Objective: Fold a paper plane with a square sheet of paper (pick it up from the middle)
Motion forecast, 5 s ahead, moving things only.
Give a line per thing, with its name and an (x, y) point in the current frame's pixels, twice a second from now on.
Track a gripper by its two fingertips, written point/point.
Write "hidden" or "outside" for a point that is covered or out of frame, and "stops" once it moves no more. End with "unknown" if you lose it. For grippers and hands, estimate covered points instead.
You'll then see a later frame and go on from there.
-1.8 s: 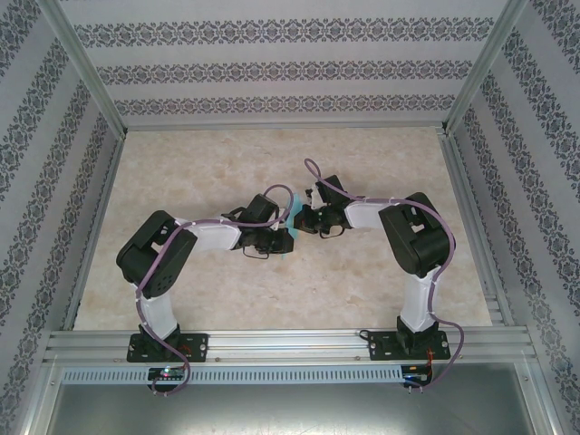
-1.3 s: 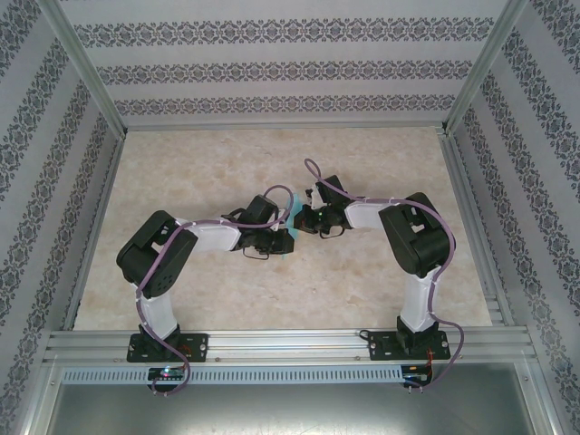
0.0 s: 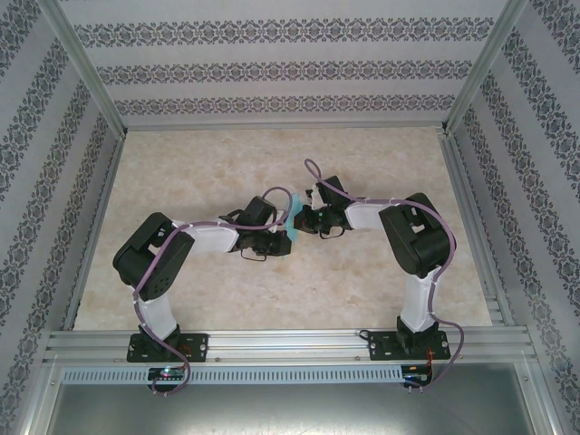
robot's right gripper: (295, 227)/(295, 227) (295, 227)/(295, 227) (295, 228)/(295, 228) (295, 228)/(295, 228) (295, 228)/(295, 228) (297, 229)/(297, 229) (292, 220)/(292, 220) (286, 219)/(286, 219) (287, 218)/(287, 218) (289, 212)/(289, 212) (296, 199)/(296, 199)

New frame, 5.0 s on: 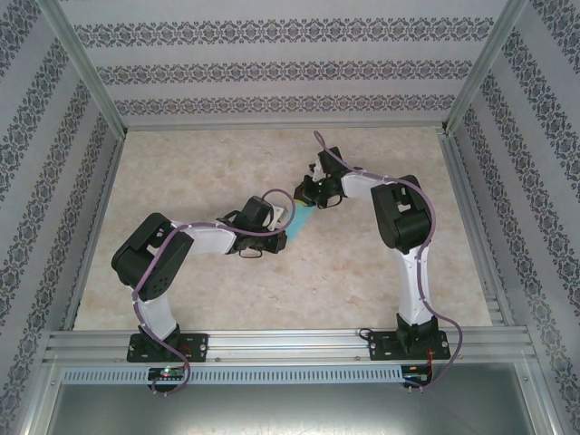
robot's left gripper: (282, 244)/(283, 244) (283, 244)/(283, 244) (284, 243)/(284, 244) (283, 244)/(284, 244) (278, 252)/(280, 253) (272, 264)/(273, 264) (273, 243)/(283, 246) (280, 235)/(293, 240) (280, 232)/(289, 235) (281, 234)/(284, 235) (281, 236)/(282, 236)
robot's right gripper: (296, 199)/(296, 199) (311, 186)/(311, 186) (293, 210)/(293, 210) (292, 223)/(292, 223) (292, 223)/(292, 223) (292, 220)/(292, 220) (291, 205)/(298, 208) (317, 209)/(326, 214) (321, 214)/(331, 219) (318, 215)/(327, 220) (306, 217)/(316, 224)

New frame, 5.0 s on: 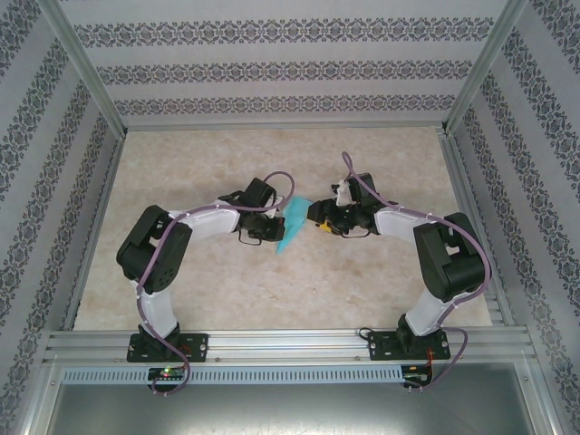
light blue folded paper: (293, 219) (301, 209) (305, 202) (305, 202) (305, 202) (305, 202) (304, 204) (303, 206) (303, 209) (300, 214) (297, 220)
robot's left gripper: (281, 236)/(282, 236) (291, 220)/(292, 220) (295, 222)/(295, 222) (295, 222)/(295, 222) (295, 222)/(295, 222) (295, 222)/(295, 222) (295, 222)/(296, 222) (295, 222)/(296, 222) (292, 228)/(292, 228) (288, 243)/(289, 243) (285, 244)/(286, 244)
robot's right gripper: (306, 217)/(316, 224) (310, 208)/(320, 215) (307, 211)/(317, 219) (306, 213)/(317, 223) (306, 213)/(317, 223) (301, 215)/(311, 224) (299, 212)/(307, 222) (297, 214)/(305, 223) (308, 216)/(319, 224) (308, 223)/(321, 231) (293, 238)/(306, 245)

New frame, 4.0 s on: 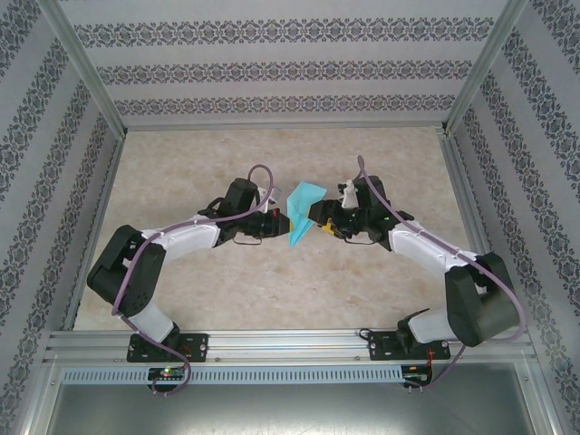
light blue folded paper: (303, 209) (300, 214) (297, 220) (294, 225) (294, 225) (293, 225) (293, 226) (295, 227) (296, 227) (298, 234) (300, 240)
robot's left gripper: (292, 228)/(293, 228) (288, 243)/(289, 243) (285, 244)/(286, 244) (285, 243)/(285, 243) (285, 244)/(285, 243) (285, 244)/(285, 243) (286, 245)/(286, 245) (287, 243)/(288, 243) (287, 242)/(289, 242) (277, 236)/(286, 234) (259, 247)/(270, 245)
robot's right gripper: (307, 216)/(319, 224) (309, 223)/(321, 231) (293, 238)/(306, 245) (287, 232)/(300, 240) (288, 232)/(301, 239) (284, 231)/(296, 238) (285, 233)/(294, 238) (292, 240)/(296, 243) (293, 242)/(293, 242) (309, 242)/(309, 242) (304, 254)/(306, 253)

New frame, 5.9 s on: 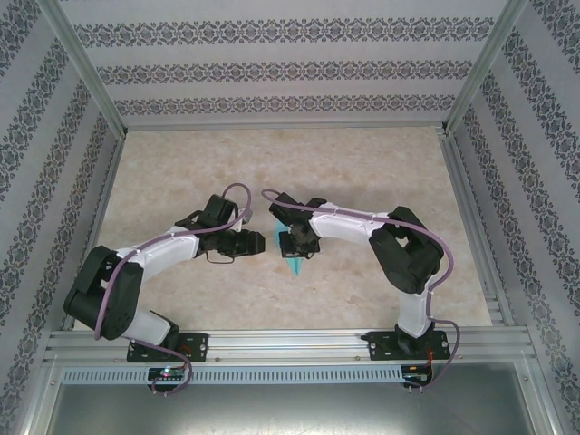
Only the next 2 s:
robot's left gripper: (253, 250)/(265, 248) (244, 253)/(259, 251) (235, 243)/(256, 244) (181, 216)/(214, 217) (170, 211)/(202, 211)
robot's right gripper: (294, 254)/(294, 254) (287, 260)/(291, 260) (286, 242)/(300, 242) (333, 217)/(359, 214) (374, 201)/(406, 201)

